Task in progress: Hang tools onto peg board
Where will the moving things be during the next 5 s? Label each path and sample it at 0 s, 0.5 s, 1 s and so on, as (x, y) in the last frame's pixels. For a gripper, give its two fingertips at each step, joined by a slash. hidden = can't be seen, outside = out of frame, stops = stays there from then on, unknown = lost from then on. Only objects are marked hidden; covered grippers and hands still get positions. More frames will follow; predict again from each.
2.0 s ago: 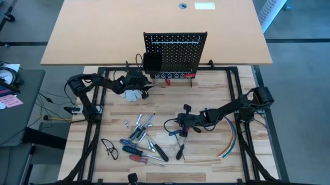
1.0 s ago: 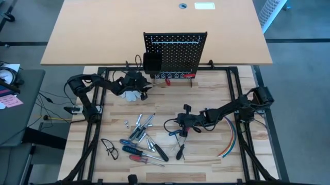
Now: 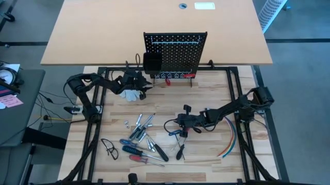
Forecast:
robot's left gripper: (152, 84)/(152, 87) (151, 84)/(152, 87) (150, 81)/(151, 85) (152, 83)/(154, 87) (153, 83)/(154, 87) (155, 85)/(155, 86) (154, 88)/(154, 88) (147, 94)/(147, 94) (144, 97)/(144, 97) stops
robot's right gripper: (174, 121)/(174, 120) (174, 121)/(174, 120) (174, 121)/(174, 120) (174, 121)/(174, 120) (174, 121)/(174, 120) (174, 121)/(174, 120) (172, 117)/(172, 116) (161, 105)/(162, 105) (160, 92)/(160, 92) (157, 88)/(157, 88) (158, 88)/(158, 88)

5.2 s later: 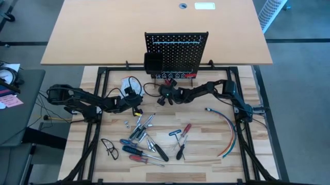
red T-handle hex key: (164, 83) (164, 83) (164, 83) (164, 83) (164, 83) (165, 83) (165, 83) (162, 84) (160, 86) (158, 87) (157, 87)
robot's right gripper: (160, 90)/(160, 90) (167, 90)/(167, 90) (168, 94)/(171, 91) (167, 94)/(172, 90) (167, 94)/(174, 89) (169, 91)/(176, 87) (165, 89)/(172, 85) (166, 88)/(173, 85) (164, 94)/(169, 89) (160, 102)/(164, 95) (160, 100)/(165, 95)

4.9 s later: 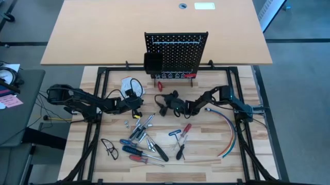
red T-handle hex key: (157, 87) (157, 87) (158, 87) (158, 86) (156, 94) (164, 92) (176, 88) (187, 83) (197, 85) (201, 93) (201, 91)
small silver socket: (150, 125) (150, 125) (150, 125) (150, 125) (150, 125) (155, 130) (161, 137) (168, 145) (173, 150) stops
robot's right gripper: (159, 103)/(164, 97) (159, 94)/(166, 90) (160, 91)/(166, 87) (163, 90)/(164, 89) (161, 101)/(162, 100) (166, 107)/(167, 105) (182, 98)/(184, 96) (193, 80)/(194, 79) (197, 74)/(198, 74) (202, 95)/(205, 91) (202, 95)/(210, 89)

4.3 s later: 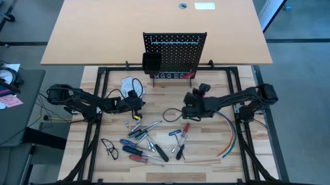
red T-handle hex key: (202, 94) (201, 92) (201, 90) (197, 92) (192, 96) (188, 100) (187, 102) (185, 103) (184, 98) (186, 84) (183, 77)
robot's right gripper: (194, 89)/(195, 88) (204, 96)/(212, 91) (201, 95)/(208, 90) (201, 97)/(203, 95) (192, 101)/(192, 100) (187, 100)/(189, 98) (189, 107)/(193, 101) (187, 106)/(189, 104) (188, 103)/(189, 101) (190, 86)/(191, 84) (187, 79)/(187, 77)

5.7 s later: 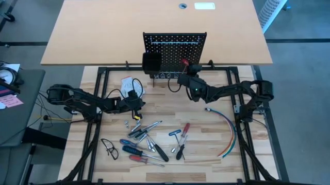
red T-handle hex key: (185, 63) (184, 67) (183, 68) (181, 69) (181, 69) (180, 69) (178, 71) stops
robot's right gripper: (189, 65)/(190, 63) (187, 69)/(188, 67) (187, 71)/(188, 68) (185, 71)/(185, 68) (185, 70)/(185, 67) (184, 71)/(184, 69) (182, 73)/(182, 71) (182, 73)/(182, 71) (180, 74)/(180, 72) (179, 71)/(179, 69) (181, 74)/(181, 72)

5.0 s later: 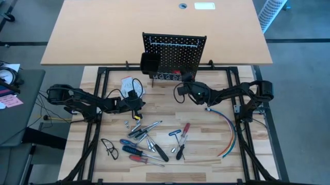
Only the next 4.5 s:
red T-handle hex key: (176, 72) (178, 75) (179, 77) stops
robot's left gripper: (146, 103)/(146, 103) (146, 103)/(146, 103) (146, 103)/(146, 103) (146, 103)/(146, 103) (148, 107)/(148, 107) (157, 112)/(157, 112) (158, 109)/(158, 109) (157, 116)/(157, 116) stops
robot's right gripper: (181, 74)/(181, 72) (182, 75)/(182, 73) (182, 76)/(181, 71) (188, 77)/(190, 72) (185, 112)/(187, 104) (175, 119)/(176, 111) (173, 114)/(174, 106) (181, 119)/(182, 110) (187, 115)/(190, 106) (185, 121)/(186, 112)

